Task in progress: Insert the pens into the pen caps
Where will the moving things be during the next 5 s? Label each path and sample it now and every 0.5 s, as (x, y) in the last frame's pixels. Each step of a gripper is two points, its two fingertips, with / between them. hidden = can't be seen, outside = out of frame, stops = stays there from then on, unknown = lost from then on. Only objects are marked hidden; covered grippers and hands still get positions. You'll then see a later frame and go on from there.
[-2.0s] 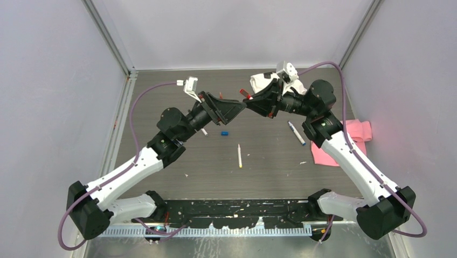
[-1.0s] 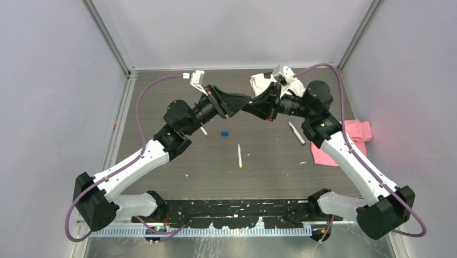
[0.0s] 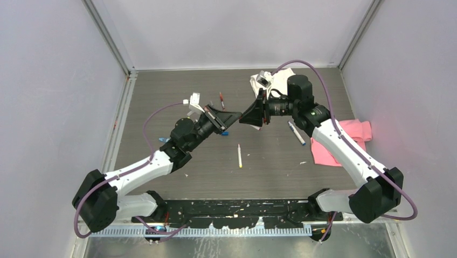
white marker with red cap: (248, 122) (241, 121) (242, 118) (243, 115) (243, 105) (245, 98) (242, 100) (241, 105) (246, 110) (253, 109) (255, 107)
robot's left gripper: (239, 113)/(240, 113) (233, 114)/(233, 113) (234, 113)/(234, 112) (234, 112)/(235, 111) (239, 96)/(240, 95) (243, 88)/(244, 87) (241, 88)/(242, 87) (232, 104)/(238, 102) (217, 123)/(228, 123) (207, 127)/(221, 124) (201, 128)/(216, 124)
robot's right gripper: (239, 121)/(241, 116) (241, 128)/(245, 116) (245, 131)/(249, 119) (245, 126)/(245, 125) (243, 114)/(244, 112) (243, 108)/(244, 106) (240, 108)/(241, 107) (241, 117)/(242, 115) (249, 122)/(250, 120) (258, 123)/(260, 122) (254, 108)/(256, 107)

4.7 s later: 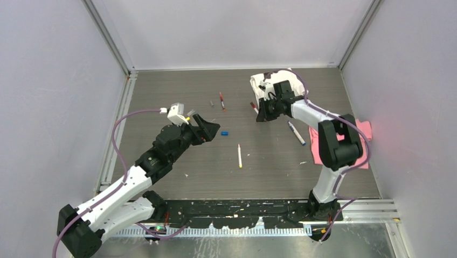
white pen with grey tip: hidden hidden hidden hidden hidden hidden (201, 128) (201, 128) (202, 129) (204, 128) (221, 122)
robot's left gripper: (204, 127)/(218, 124) (202, 128)/(217, 124) (204, 128)/(219, 124) (203, 127)/(218, 123) (202, 131)/(218, 126) (202, 130)/(209, 128) (198, 127)/(206, 124) (199, 127)/(204, 125) (199, 126)/(201, 125) (203, 125)/(205, 124) (229, 120)/(230, 119)
robot's right gripper: (257, 121)/(259, 120) (254, 107)/(256, 107) (254, 107)/(261, 107) (269, 108)/(277, 104) (284, 127)/(293, 123) (281, 128)/(289, 125) (281, 131)/(288, 128) (280, 130)/(288, 128) (280, 130)/(287, 128) (271, 131)/(277, 130) (250, 128)/(255, 127)

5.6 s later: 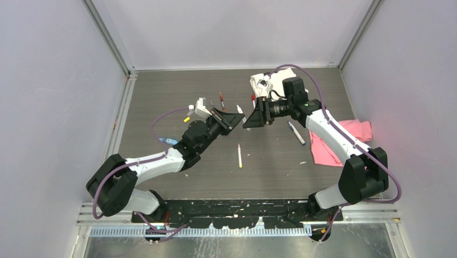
white pen with grey tip: (242, 115) (245, 119) (247, 123) (250, 129) (251, 131) (251, 127) (249, 116) (249, 114) (251, 113) (259, 116) (264, 116)
robot's left gripper: (242, 115)/(243, 114) (242, 112)/(243, 111) (225, 108)/(231, 106) (241, 118)/(244, 117) (252, 121)/(253, 121) (251, 116)/(252, 116) (248, 107)/(249, 106) (246, 104)/(247, 104) (238, 108)/(241, 106) (203, 105)/(212, 100) (205, 105)/(212, 100)
robot's right gripper: (243, 127)/(247, 125) (243, 123)/(244, 123) (249, 132)/(249, 131) (253, 138)/(253, 137) (253, 138)/(253, 137) (251, 134)/(252, 131) (245, 124)/(246, 123) (243, 121)/(243, 121) (247, 122)/(248, 122) (257, 124)/(257, 124) (264, 123)/(265, 122)

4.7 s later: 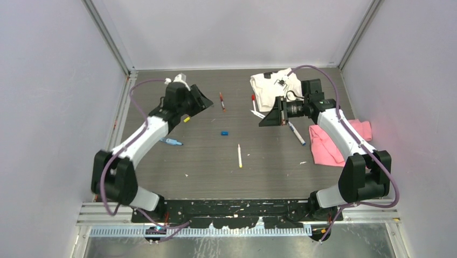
white pen with grey tip: (261, 117) (265, 116) (267, 115) (267, 115) (267, 115) (267, 115) (267, 117) (268, 118) (262, 118) (249, 116) (236, 113)
small grey pen cap: hidden (211, 103) (211, 103) (211, 103) (203, 125) (197, 145) (197, 147) (197, 147) (199, 138) (202, 117) (205, 98)
robot's left gripper: (205, 107)/(212, 103) (205, 107)/(212, 103) (208, 100)/(214, 97) (210, 104)/(212, 103) (203, 121)/(204, 121) (195, 144)/(197, 144) (194, 145)/(198, 144) (195, 145)/(198, 145) (199, 136)/(201, 136) (204, 112)/(205, 111) (201, 93)/(202, 93)
robot's right gripper: (260, 124)/(260, 124) (265, 124)/(265, 123) (265, 124)/(266, 123) (266, 123)/(267, 123) (266, 123)/(267, 123) (266, 123)/(267, 123) (266, 123)/(267, 123) (266, 123)/(267, 123) (272, 131)/(273, 129) (258, 126)/(258, 123) (236, 120)/(238, 116)

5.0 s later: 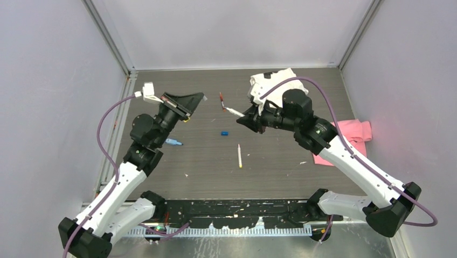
white pen with grey tip: (236, 113) (231, 110) (228, 109) (227, 109) (226, 110) (225, 110) (225, 110) (225, 109) stops
small grey pen cap: (205, 98) (209, 99) (213, 100) (214, 99) (214, 98) (214, 98) (215, 98) (215, 97) (214, 97) (215, 96) (219, 96)
robot's left gripper: (201, 94)/(202, 93) (206, 95)/(207, 94) (209, 95)/(210, 94) (209, 94)/(210, 93) (210, 93)/(210, 92) (210, 93)/(210, 92) (210, 93)/(211, 92) (210, 93)/(210, 92) (210, 93)/(210, 92) (211, 92)/(211, 91) (217, 92)/(217, 92)
robot's right gripper: (237, 120)/(239, 117) (229, 117)/(231, 114) (227, 117)/(229, 114) (225, 118)/(227, 115) (224, 119)/(226, 116) (223, 119)/(225, 116) (224, 118)/(226, 116) (224, 118)/(226, 115) (224, 116)/(226, 113) stops

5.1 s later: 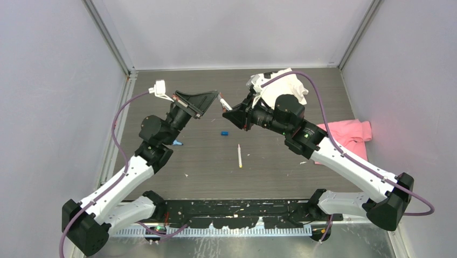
small grey pen cap: (219, 96) (218, 92) (219, 89) (222, 94) (223, 98) (224, 100) (224, 100) (224, 100) (225, 103) (222, 102) (222, 98)
robot's left gripper: (217, 92)/(217, 92) (218, 89)/(218, 90) (220, 95)/(220, 96) (213, 96)/(217, 103) (219, 85)/(223, 91) (227, 85)/(228, 89) (228, 86)/(228, 88) (230, 87)/(230, 88) (234, 90)/(234, 91) (228, 91)/(228, 92) (228, 86)/(228, 87)

